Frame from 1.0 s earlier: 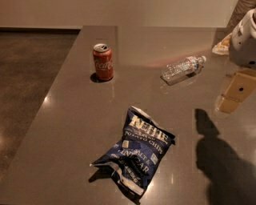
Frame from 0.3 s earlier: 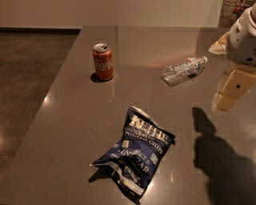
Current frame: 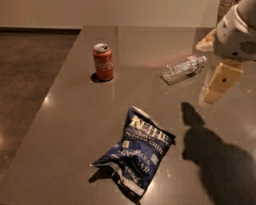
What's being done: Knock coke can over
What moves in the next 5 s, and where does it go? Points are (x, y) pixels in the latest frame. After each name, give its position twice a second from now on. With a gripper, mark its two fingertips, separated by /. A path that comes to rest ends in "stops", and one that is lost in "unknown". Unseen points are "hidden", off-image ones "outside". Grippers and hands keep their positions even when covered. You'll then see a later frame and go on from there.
red Coca-Cola can: (104, 62) (104, 62) (104, 62) (104, 62) (104, 62) (104, 62) (104, 62) (104, 62) (104, 62) (111, 60) (124, 58)
robot gripper: (204, 106)/(197, 47) (179, 95)/(175, 42) (149, 86)/(154, 40) (125, 77)/(141, 39) (112, 74)/(131, 40) (102, 72)/(121, 41) (94, 70)/(113, 42) (95, 67)/(108, 48) (96, 64)/(102, 54) (104, 63)/(109, 53) (117, 60)/(121, 50)

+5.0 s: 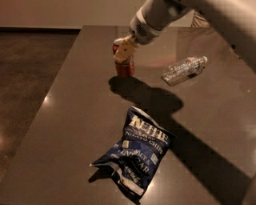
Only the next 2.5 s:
red Coca-Cola can: (124, 58) (134, 61) (134, 65) (129, 69) (129, 72) (130, 74)
robot gripper: (117, 60)/(121, 50) (129, 64)/(131, 54) (129, 70)/(131, 59) (126, 74)/(127, 63) (124, 79)/(125, 67) (123, 82)/(124, 70)

